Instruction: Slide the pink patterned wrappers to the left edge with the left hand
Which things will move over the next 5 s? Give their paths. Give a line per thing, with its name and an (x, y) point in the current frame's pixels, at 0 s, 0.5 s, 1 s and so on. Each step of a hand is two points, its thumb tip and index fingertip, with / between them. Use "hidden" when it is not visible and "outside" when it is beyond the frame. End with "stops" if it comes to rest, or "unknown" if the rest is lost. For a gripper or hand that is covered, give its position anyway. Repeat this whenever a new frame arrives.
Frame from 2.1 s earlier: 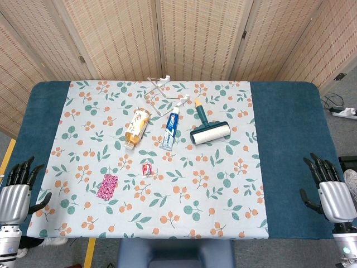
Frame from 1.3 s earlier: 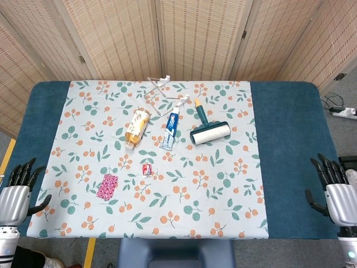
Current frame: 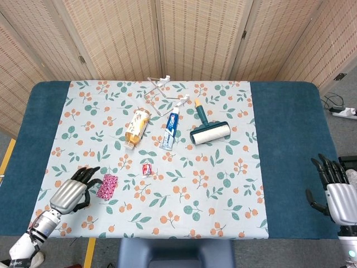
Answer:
pink patterned wrapper: (107, 187) (107, 187) (107, 187) (104, 186) (100, 186) (99, 186) (97, 186) (91, 185) (84, 184) (78, 185) (74, 186)
pink patterned wrapper: (107, 187) (107, 187) (107, 187) (106, 186) (104, 186) (104, 185) (101, 185) (95, 184) (87, 183) (80, 184) (78, 184)
pink patterned wrapper: (107, 187) (107, 187) (107, 187) (107, 186) (108, 186) (108, 186) (105, 185) (101, 185) (98, 185) stops
left hand: (88, 192)/(103, 183) (97, 194)/(109, 185) (103, 195)/(113, 185) (100, 194)/(109, 184) (91, 191)/(100, 182) (92, 191)/(100, 182) (100, 193)/(107, 184) (92, 192)/(100, 184) (84, 192)/(92, 183) (78, 192)/(86, 183) (71, 191)/(78, 182)

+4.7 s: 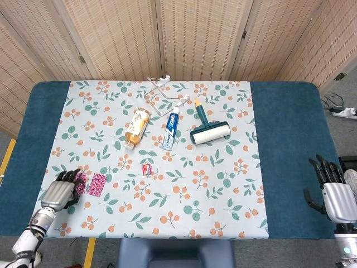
pink patterned wrapper: (76, 185) (73, 186) (73, 186) (73, 186) (71, 186) (66, 188) (59, 190) stops
left hand: (75, 191)/(83, 182) (69, 191)/(75, 183) (58, 191)/(66, 183) (70, 192)/(78, 183) (71, 193)/(78, 184) (63, 195)/(71, 186) (56, 196)/(64, 187) (66, 191)/(74, 183) (89, 196)/(94, 176) (97, 198)/(101, 173) (93, 197)/(100, 172)

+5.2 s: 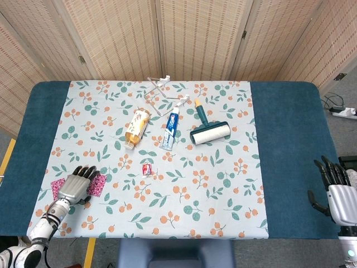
pink patterned wrapper: (97, 185) (97, 185) (95, 185) (81, 184) (62, 188) (60, 189) stops
left hand: (90, 197)/(100, 172) (91, 194)/(101, 172) (88, 194)/(98, 173) (75, 195)/(81, 172) (57, 201)/(59, 176) (57, 203)/(57, 179) (55, 203)/(55, 179) (55, 203)/(54, 176) (61, 203)/(66, 171) (75, 199)/(80, 171) (75, 197)/(77, 173)

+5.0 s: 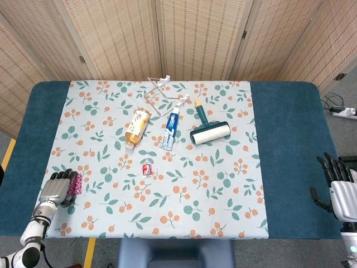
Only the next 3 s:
pink patterned wrapper: (74, 184) (74, 184) (73, 185) (70, 184) (75, 185) (61, 190) (59, 190)
left hand: (75, 197)/(77, 173) (75, 196)/(77, 172) (73, 197)/(75, 173) (69, 196)/(71, 172) (75, 197)/(76, 173) (60, 202)/(60, 177) (57, 202)/(57, 176)

